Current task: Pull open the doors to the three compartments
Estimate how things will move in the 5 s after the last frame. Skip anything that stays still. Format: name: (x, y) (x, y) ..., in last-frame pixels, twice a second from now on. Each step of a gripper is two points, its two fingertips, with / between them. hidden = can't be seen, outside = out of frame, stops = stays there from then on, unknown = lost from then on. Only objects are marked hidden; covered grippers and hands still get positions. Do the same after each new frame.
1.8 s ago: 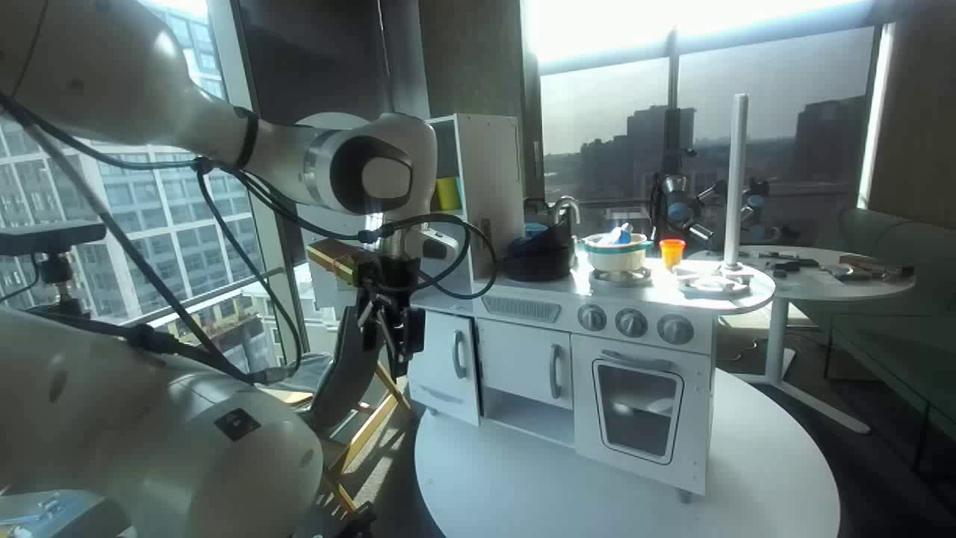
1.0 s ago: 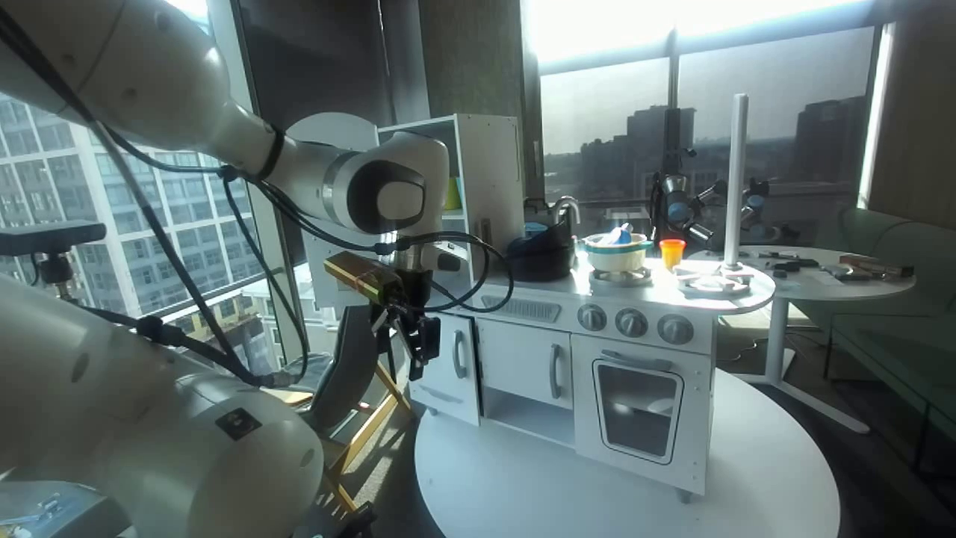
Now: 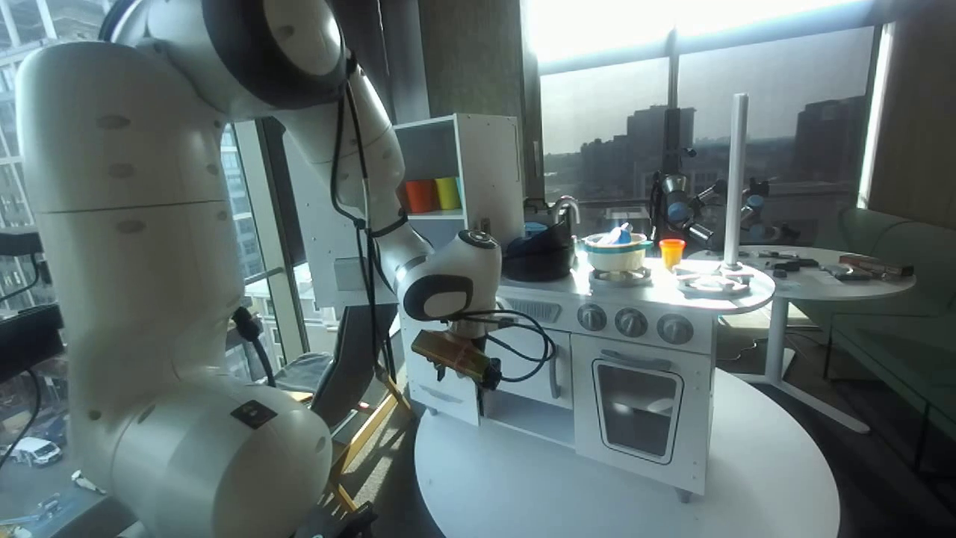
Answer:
white toy fridge door: (444, 363) (444, 363) (444, 363) (444, 363) (444, 363) (438, 370) (429, 375) (420, 376) (411, 378) (402, 379) (367, 374)
gripper: (479, 399)/(442, 382) (483, 370)/(447, 364) (457, 341)/(423, 339) (463, 346)/(430, 344) (462, 345)/(429, 342) (448, 359)/(414, 352) (436, 392)/(399, 383) (481, 375)/(446, 369) (501, 360)/(471, 351) (449, 367)/(420, 358) (409, 370)/(377, 361)

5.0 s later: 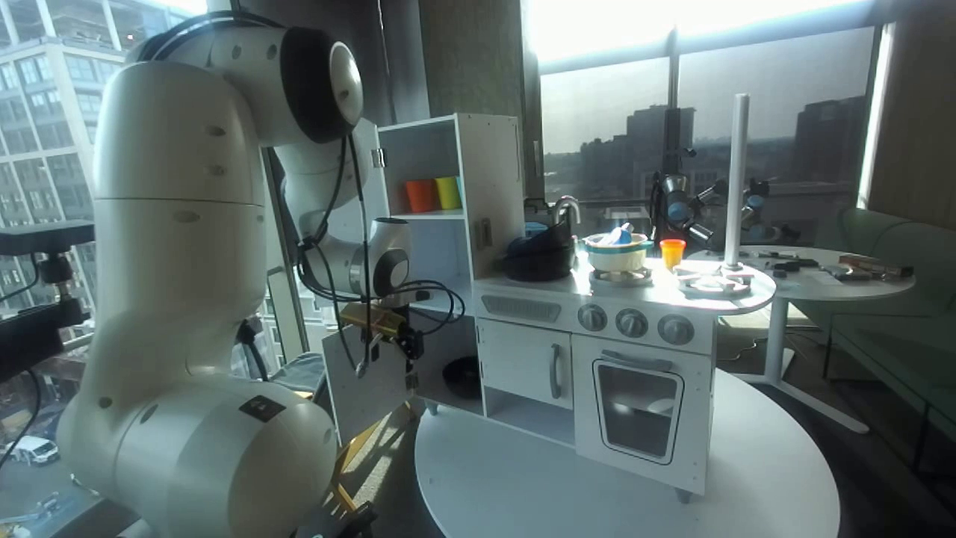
white toy fridge door: (367, 374) (364, 365) (360, 357) stops
gripper: (409, 370)/(377, 361) (457, 373)/(426, 361) (505, 377)/(470, 363) (535, 391)/(497, 382) (550, 388)/(512, 384) (560, 373)/(523, 374) (554, 374)/(521, 375) (558, 371)/(536, 374) (559, 367)/(537, 371) (556, 372)/(546, 374) (544, 382)/(535, 382)

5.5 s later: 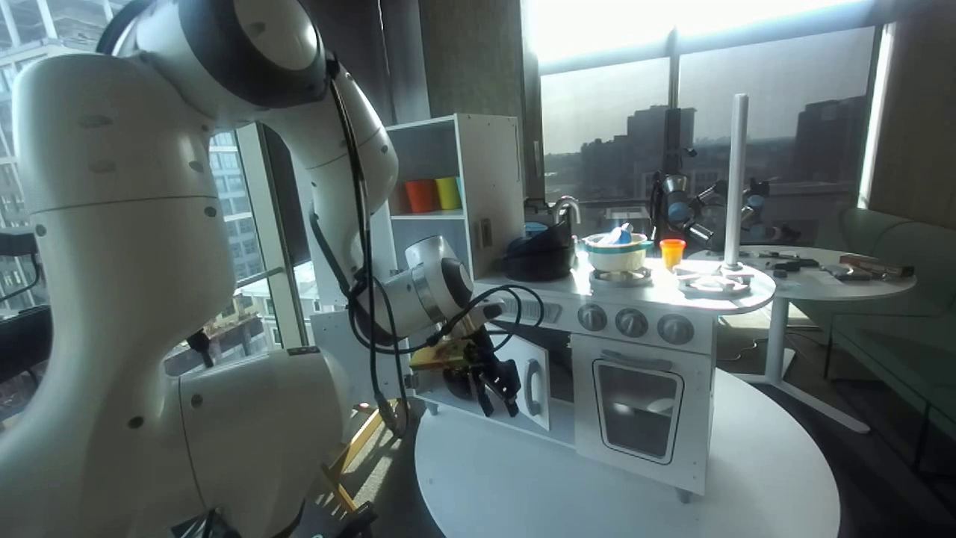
small white cabinet door: (514, 374) (514, 374) (514, 374) (514, 374) (510, 376) (501, 379) (474, 380) (441, 376) (431, 363) stops
gripper: (516, 412)/(492, 412) (545, 393)/(512, 387) (568, 346)/(544, 326) (566, 342)/(548, 316) (546, 351)/(524, 326) (526, 359)/(497, 338) (477, 365)/(449, 339) (438, 373)/(408, 347) (454, 369)/(423, 343) (464, 379)/(433, 349) (464, 380)/(433, 351)

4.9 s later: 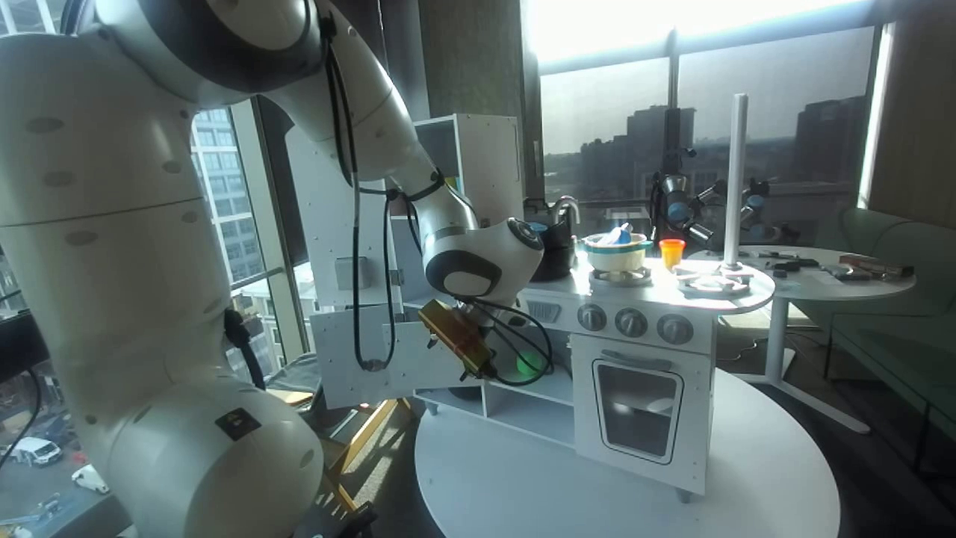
gripper: (462, 379)/(432, 350) (483, 359)/(443, 345) (494, 377)/(446, 382) (530, 367)/(488, 395) (562, 340)/(536, 383) (594, 305)/(573, 349) (604, 333)/(579, 368) (606, 365)/(578, 396) (590, 348)/(564, 378) (590, 362)/(562, 390) (607, 363)/(578, 391)

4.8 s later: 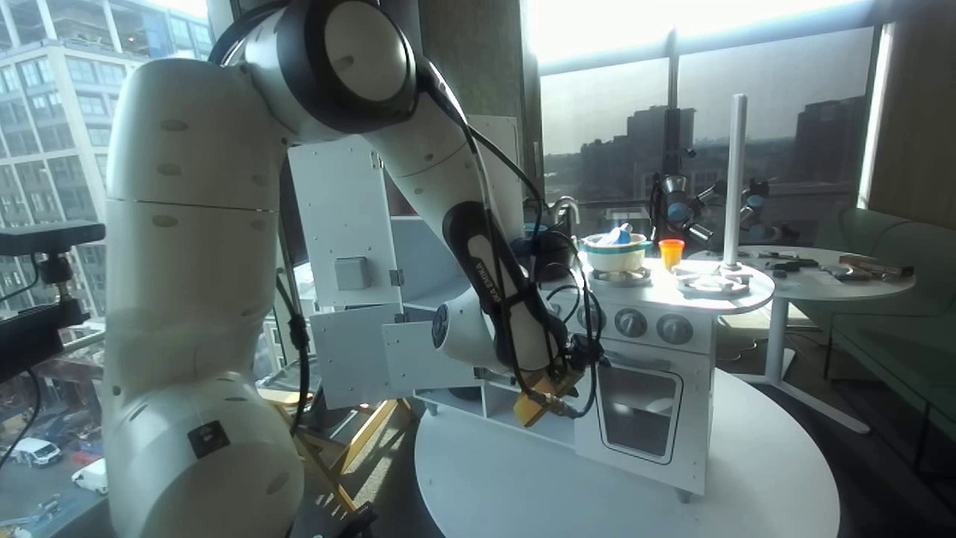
gripper: (605, 363)/(576, 391) (600, 359)/(572, 387) (604, 344)/(578, 373) (607, 348)/(581, 377) (619, 354)/(591, 385) (643, 364)/(615, 398) (653, 376)/(622, 411) (618, 366)/(587, 400) (620, 349)/(594, 387) (617, 343)/(594, 381) (612, 345)/(589, 381)

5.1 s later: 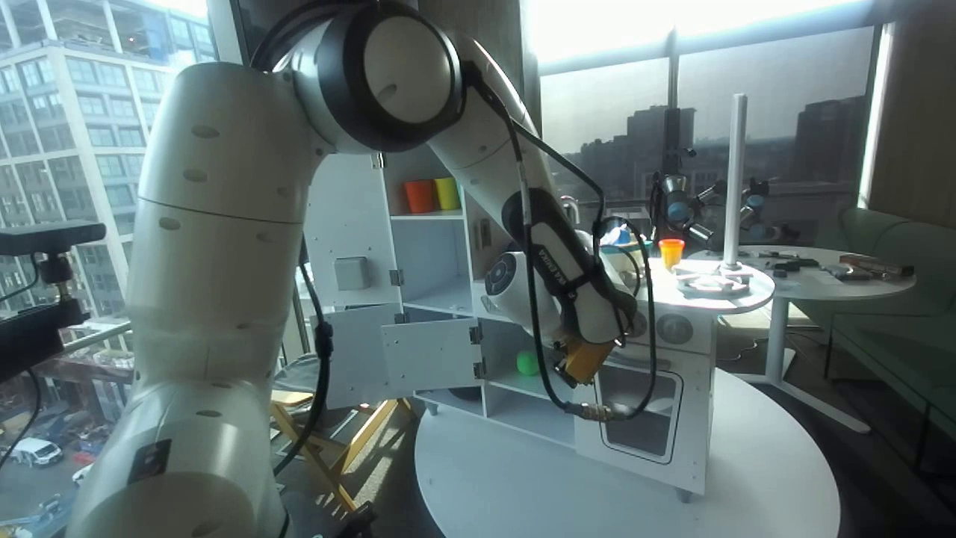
gripper: (614, 346)/(590, 381) (619, 356)/(594, 392) (622, 362)/(600, 401) (656, 355)/(641, 402) (683, 333)/(656, 378) (640, 358)/(600, 385) (561, 355)/(527, 364) (552, 339)/(525, 342) (571, 354)/(544, 353) (591, 356)/(566, 353) (607, 362)/(583, 359)

